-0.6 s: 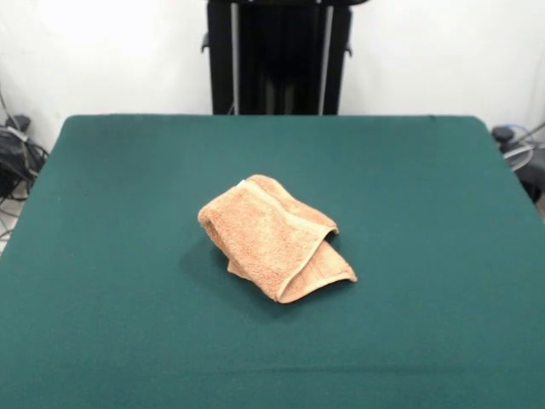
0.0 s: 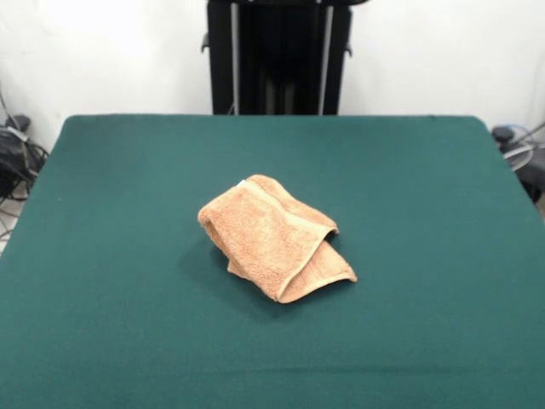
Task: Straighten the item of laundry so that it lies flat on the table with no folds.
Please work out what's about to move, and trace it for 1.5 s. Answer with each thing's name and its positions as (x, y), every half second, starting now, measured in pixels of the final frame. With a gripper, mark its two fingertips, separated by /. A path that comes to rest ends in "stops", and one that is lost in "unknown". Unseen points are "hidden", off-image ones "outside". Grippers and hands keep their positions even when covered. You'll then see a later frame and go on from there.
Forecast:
gripper: outside outside outside (68, 14)/(38, 24)

